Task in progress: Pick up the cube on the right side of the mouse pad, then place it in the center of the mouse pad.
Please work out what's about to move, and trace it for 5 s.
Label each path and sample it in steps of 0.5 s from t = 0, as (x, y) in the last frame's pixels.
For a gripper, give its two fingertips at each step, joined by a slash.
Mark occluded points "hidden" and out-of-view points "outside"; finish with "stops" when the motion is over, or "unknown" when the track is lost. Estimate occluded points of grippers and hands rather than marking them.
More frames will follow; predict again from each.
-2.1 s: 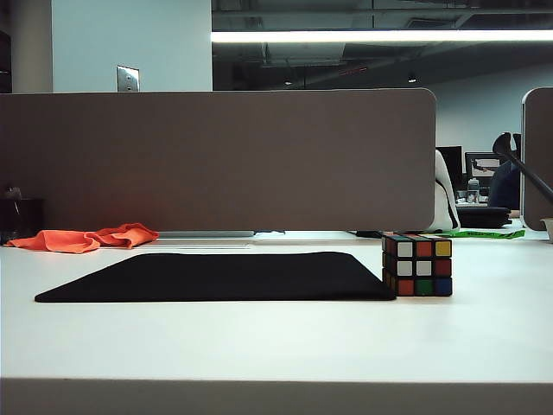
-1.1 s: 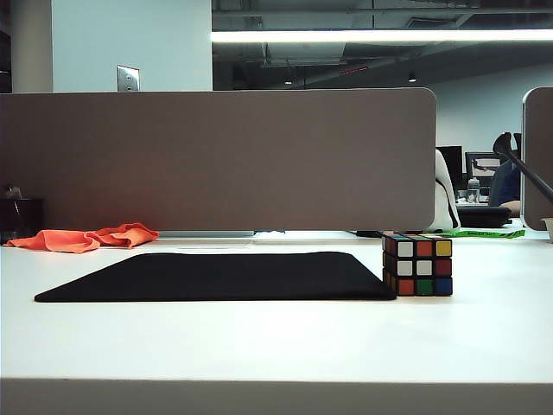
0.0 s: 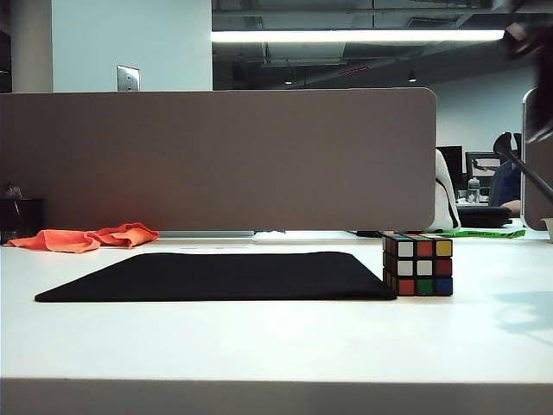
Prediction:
robot's right gripper: (528, 133)/(538, 133) (418, 164)/(466, 166) (393, 200)/(474, 206) (384, 211)/(461, 219) (381, 224)/(458, 231) (374, 240)/(447, 245) (378, 250)/(453, 253) (379, 254)/(453, 255) (380, 275)/(453, 275) (377, 268)/(444, 270) (383, 270)/(441, 271)

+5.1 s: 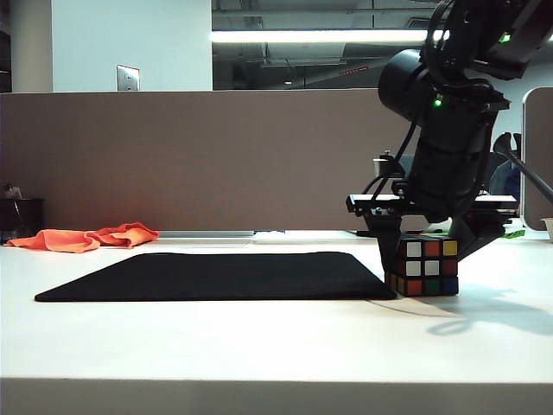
Rubik's cube: (422, 265) (421, 265) (387, 228) (325, 168) (271, 192) (230, 201) (238, 215) (237, 222) (235, 224) (236, 234) (237, 243)
robot's right gripper: (383, 270)/(441, 271) (386, 270)/(437, 271) (356, 215)/(402, 219) (295, 165)/(337, 174) (239, 202)/(282, 212) (201, 204)/(245, 211) (209, 217)/(253, 221) (210, 220)/(253, 224) (211, 222)/(253, 228) (214, 235)/(256, 241) (210, 242)/(252, 248)

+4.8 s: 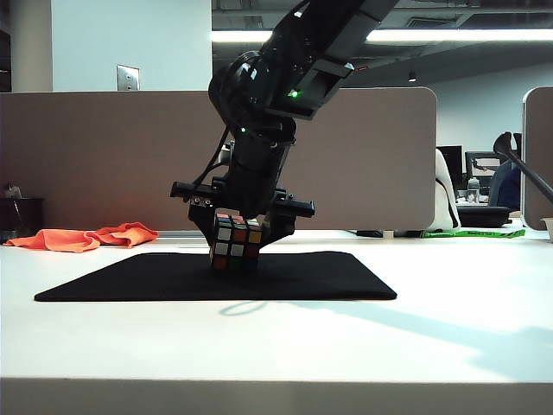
robot's right gripper: (210, 242)/(253, 248) (214, 242)/(255, 248) (212, 244)/(256, 251) (204, 243)/(254, 252) (229, 186)/(274, 197) (311, 112)/(313, 112) (397, 86)/(400, 86) (533, 74)/(536, 75) outside outside outside

